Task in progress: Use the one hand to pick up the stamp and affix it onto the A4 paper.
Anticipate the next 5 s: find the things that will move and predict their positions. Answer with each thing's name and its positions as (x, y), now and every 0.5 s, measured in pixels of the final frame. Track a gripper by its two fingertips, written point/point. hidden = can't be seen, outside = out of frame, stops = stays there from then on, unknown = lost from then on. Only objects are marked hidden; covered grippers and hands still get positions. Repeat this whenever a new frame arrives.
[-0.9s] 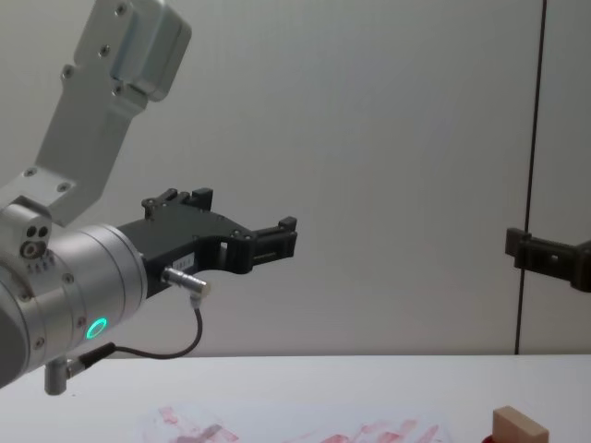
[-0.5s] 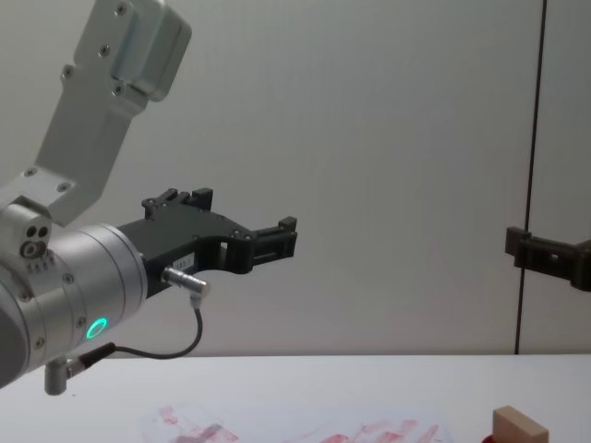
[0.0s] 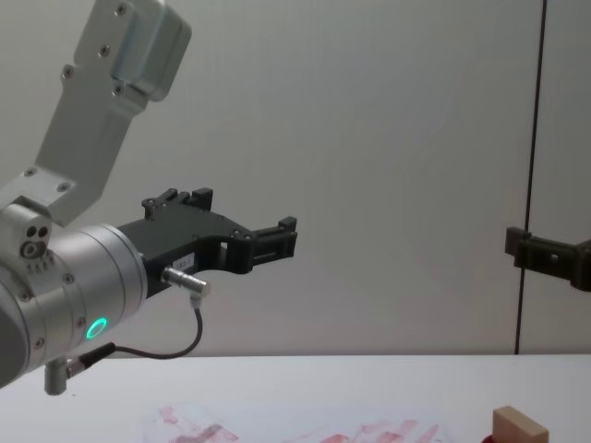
wooden block stamp: (520, 433) (520, 433) (520, 433) (520, 433) (520, 433) (518, 432) (513, 414) (474, 355) (399, 345) (362, 380) (355, 415)
right gripper: (513, 240)/(589, 221) (526, 265)/(589, 246) (501, 341)/(575, 319) (478, 403)/(556, 377) (472, 426)/(539, 401) (482, 428)/(524, 413) (486, 408)/(514, 398) (449, 346)/(476, 337) (377, 334)/(405, 325) (341, 372)/(369, 365) (335, 411)/(362, 408)

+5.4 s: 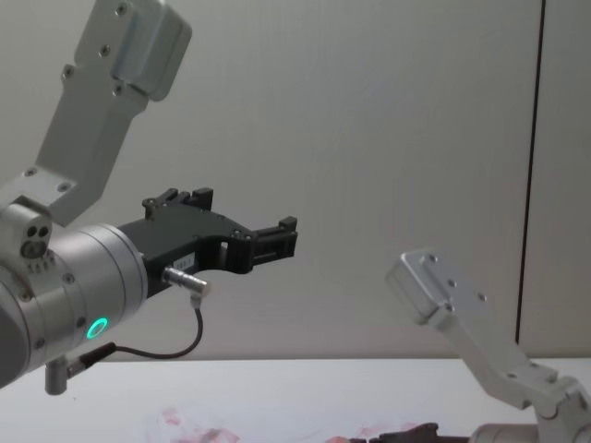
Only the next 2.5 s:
wooden block stamp: (349, 441) (389, 380) (461, 349) (501, 371) (514, 401) (523, 421)
right gripper: (330, 441)/(356, 441) (368, 369)/(394, 361) (439, 335)/(466, 328) (478, 359)/(506, 352) (491, 391)/(518, 382) (499, 413)/(525, 402)

